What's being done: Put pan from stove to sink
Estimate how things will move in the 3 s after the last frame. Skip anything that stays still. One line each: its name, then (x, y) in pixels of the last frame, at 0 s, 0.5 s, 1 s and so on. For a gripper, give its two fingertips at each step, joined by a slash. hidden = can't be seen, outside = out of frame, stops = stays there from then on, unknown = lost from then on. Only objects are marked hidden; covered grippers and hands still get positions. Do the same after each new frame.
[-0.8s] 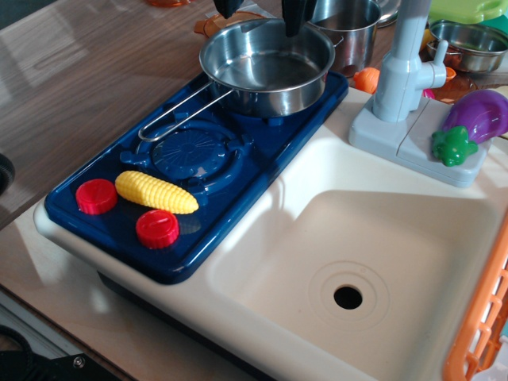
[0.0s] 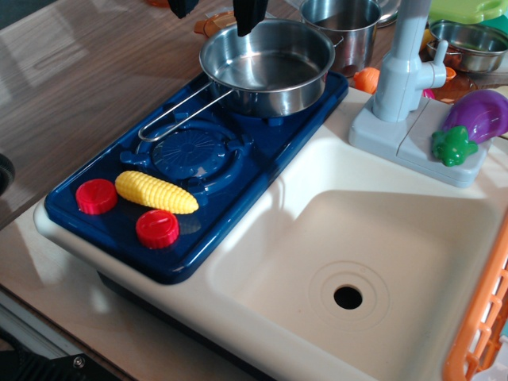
steel pan with wire handle: (263, 70) (263, 70) (263, 70) (259, 70) (274, 66) (330, 70) (386, 108)
black robot gripper: (181, 17)/(242, 35) (184, 28)/(242, 46) (186, 52)/(239, 68) (193, 69)/(225, 79) (210, 65)/(223, 70) (252, 69)/(267, 71) (294, 111)/(313, 110)

